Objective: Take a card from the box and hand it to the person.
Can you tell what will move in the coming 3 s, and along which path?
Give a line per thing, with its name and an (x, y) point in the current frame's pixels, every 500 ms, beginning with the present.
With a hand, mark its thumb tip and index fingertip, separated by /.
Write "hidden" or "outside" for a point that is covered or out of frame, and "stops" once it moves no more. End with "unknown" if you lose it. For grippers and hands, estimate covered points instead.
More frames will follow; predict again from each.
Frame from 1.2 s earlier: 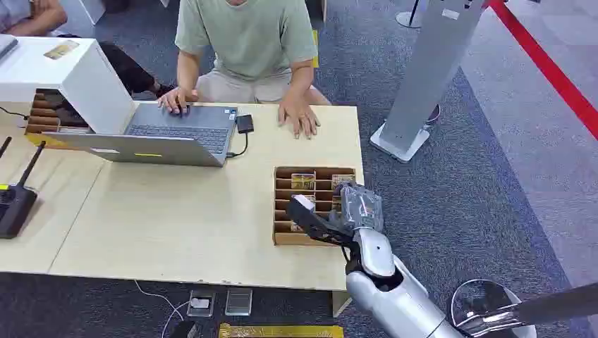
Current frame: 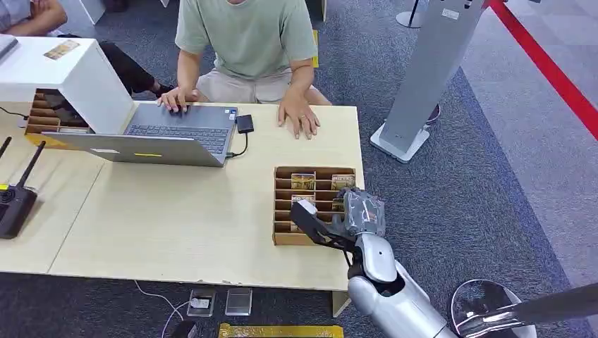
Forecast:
small yellow picture card: (344, 203) hidden hidden hidden (300, 149) hidden (208, 64)
five-fingered robot hand: (338, 215)/(339, 197) (340, 215)/(340, 205) (338, 210)/(338, 201) (319, 181)/(319, 173) (294, 142)/(294, 135) (289, 139)/(291, 111) (291, 150)/(293, 91)
human hand on the left: (196, 96)/(184, 110) (197, 96)/(184, 110) (214, 96)/(205, 107) (240, 96)/(235, 102) outside outside (191, 63)/(203, 62)
human hand on the right: (280, 124)/(297, 137) (280, 124)/(297, 137) (282, 122)/(295, 134) (289, 116)/(298, 128) (290, 120)/(303, 134) (255, 108)/(261, 110) (214, 71)/(213, 62)

